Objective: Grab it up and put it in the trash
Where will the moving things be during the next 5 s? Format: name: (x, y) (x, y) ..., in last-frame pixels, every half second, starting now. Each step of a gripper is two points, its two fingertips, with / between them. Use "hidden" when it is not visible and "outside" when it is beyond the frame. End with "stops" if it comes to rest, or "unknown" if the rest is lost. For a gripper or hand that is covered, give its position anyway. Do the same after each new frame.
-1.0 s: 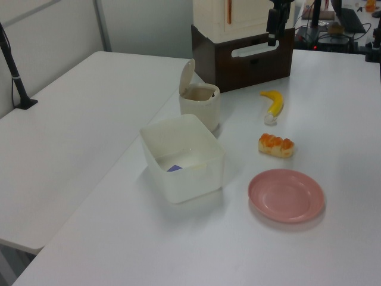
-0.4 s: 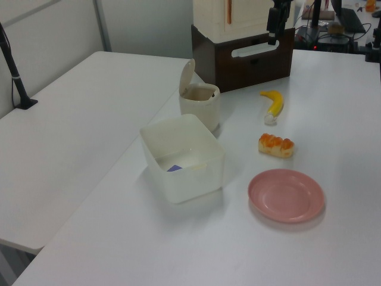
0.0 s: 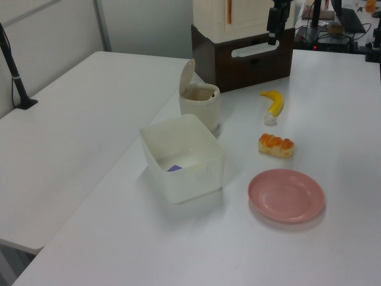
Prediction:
crumpled white paper ball: (270, 120) (270, 120) (270, 120) (270, 120) (270, 120) (270, 120) (266, 117) (263, 114) (242, 94) (219, 88) (205, 86)
yellow banana: (276, 103) (276, 103) (276, 103) (276, 103) (276, 103) (276, 103) (298, 109) (318, 117) (322, 119) stops
gripper: (279, 35)/(272, 44) (275, 48)/(268, 58) (274, 66)/(270, 80) (277, 86)/(272, 101) (276, 103)/(270, 118) (276, 106)/(270, 122) (273, 112)/(270, 120) (269, 115)/(269, 115) (246, 89)/(246, 89) (220, 76)/(220, 76) (209, 88)/(209, 89)

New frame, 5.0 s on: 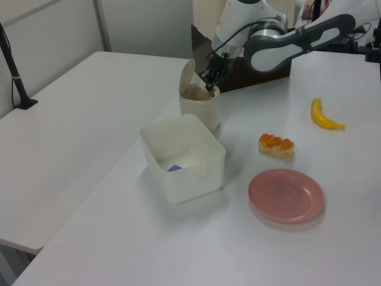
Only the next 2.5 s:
gripper: (209, 89)/(209, 89) (215, 83)/(202, 88) (243, 64)/(231, 80) (280, 39)/(268, 50) stops

